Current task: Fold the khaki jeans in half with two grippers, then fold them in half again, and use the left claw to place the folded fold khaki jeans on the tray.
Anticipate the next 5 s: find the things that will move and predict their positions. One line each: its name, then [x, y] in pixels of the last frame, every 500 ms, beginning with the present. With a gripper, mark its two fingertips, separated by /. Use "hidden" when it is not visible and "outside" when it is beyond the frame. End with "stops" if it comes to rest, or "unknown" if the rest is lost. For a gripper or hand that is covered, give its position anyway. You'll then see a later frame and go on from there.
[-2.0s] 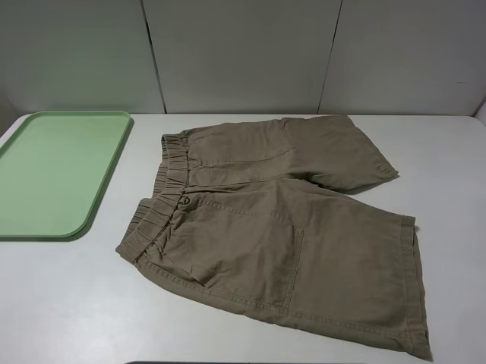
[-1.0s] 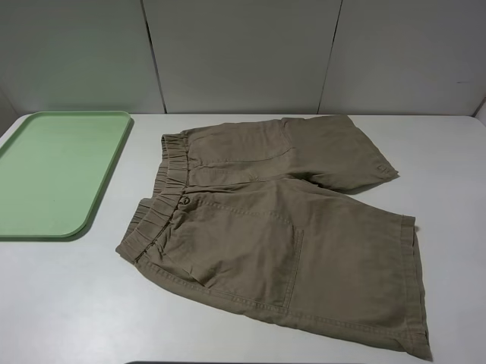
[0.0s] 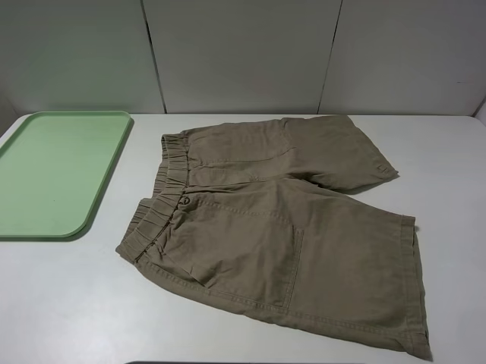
left gripper: outside outside [52, 224]/[38, 155] [77, 250]/[82, 174] [123, 274]/[142, 196] [147, 275]/[159, 205] [145, 282]/[159, 216] [143, 286]/[159, 221] [143, 287]/[159, 222] [147, 281]/[159, 230] [159, 258]/[163, 249]
right gripper: outside outside [374, 250]/[399, 168] [356, 276]/[377, 188] [353, 325]/[362, 233] [365, 348]/[369, 261] [361, 356]/[362, 277] [376, 352]/[371, 280] [373, 351]/[367, 283] [368, 346]/[365, 292] [361, 320]/[361, 311]

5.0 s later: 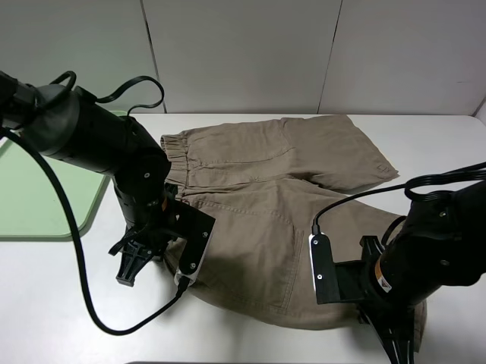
khaki shorts: [287, 227] [287, 227] [283, 226] [275, 211] [273, 224] [271, 242] [266, 239] [270, 214] [272, 206] [262, 192] [236, 183]
left gripper: [159, 258]/[163, 249] [159, 258]/[163, 249] [155, 251]/[158, 243] [138, 235]/[142, 227] [128, 244]/[132, 236] [114, 260]/[118, 251] [88, 273]/[92, 263] [116, 261]/[120, 252] [123, 250]/[126, 241] [133, 224]/[135, 216] [111, 200]/[113, 192]
right gripper: [361, 320]/[361, 311] [361, 319]/[361, 310] [364, 310]/[365, 301] [374, 272]/[377, 263] [388, 271]/[392, 261] [404, 275]/[408, 265] [417, 249]/[422, 239] [423, 158]/[425, 150] [372, 128]/[376, 121] [332, 106]/[336, 99] [298, 109]/[302, 104]

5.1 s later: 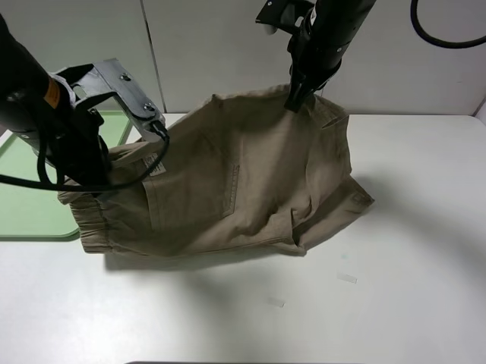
khaki shorts: [230, 180] [227, 181] [235, 183] [240, 185] [243, 191] stops
left gripper: [105, 194]/[107, 187] [110, 188]/[114, 181] [123, 195]/[126, 188] [124, 192]/[134, 182] [118, 189]/[143, 169] [97, 175]/[120, 159] [73, 155]/[107, 152] [46, 150]/[122, 160] [47, 151]/[124, 159] [49, 149]/[125, 157] [51, 147]/[126, 154]
right gripper: [289, 110]/[294, 105] [293, 115]/[299, 111] [301, 113]/[306, 110] [307, 113]/[316, 109] [309, 119]/[326, 112] [312, 133]/[336, 117] [310, 146]/[354, 122] [320, 150]/[369, 129] [382, 159]/[433, 145] [436, 178]/[484, 174] outside

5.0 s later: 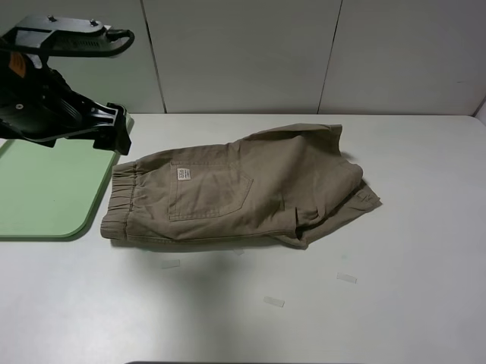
left gripper: [51, 147]/[126, 155] [52, 144]/[126, 152] [52, 143]/[127, 151] [52, 143]/[127, 150] [53, 147]/[128, 153] [58, 162]/[131, 166] [80, 196]/[146, 194] [96, 203]/[155, 194] [106, 215]/[162, 206] [119, 210]/[165, 201] [144, 200]/[156, 198]

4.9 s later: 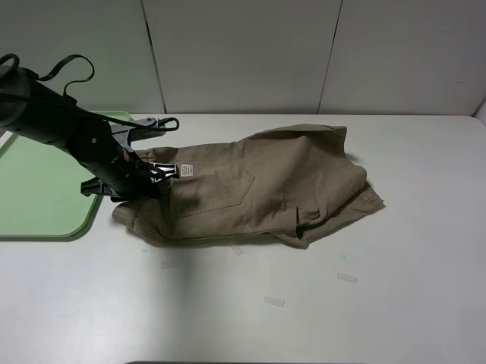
khaki shorts: [248, 190] [236, 188] [185, 192] [131, 199] [156, 202] [192, 208] [198, 207] stops
left gripper: [144, 201]/[156, 199] [133, 192]/[142, 190] [75, 175]/[84, 174] [16, 163]/[25, 162] [75, 160]/[85, 159] [149, 169]/[159, 167] [168, 168]/[190, 163] [160, 164]/[211, 152] [128, 180]/[192, 168] [108, 196]/[170, 182] [121, 211]/[180, 196]

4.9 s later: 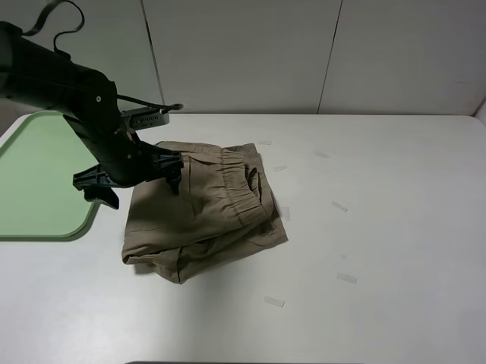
khaki shorts: [199, 208] [199, 208] [199, 210] [199, 212] [153, 198] [99, 180] [67, 166] [48, 164] [42, 170] [40, 174] [40, 174]
left gripper: [118, 209]/[177, 194] [131, 214]/[187, 201] [145, 206]/[178, 199] [160, 198]/[169, 197] [130, 169]/[138, 169] [81, 151]/[88, 150] [44, 145]/[52, 144] [22, 148]/[30, 147] [9, 150]/[30, 147] [0, 149]/[37, 145] outside

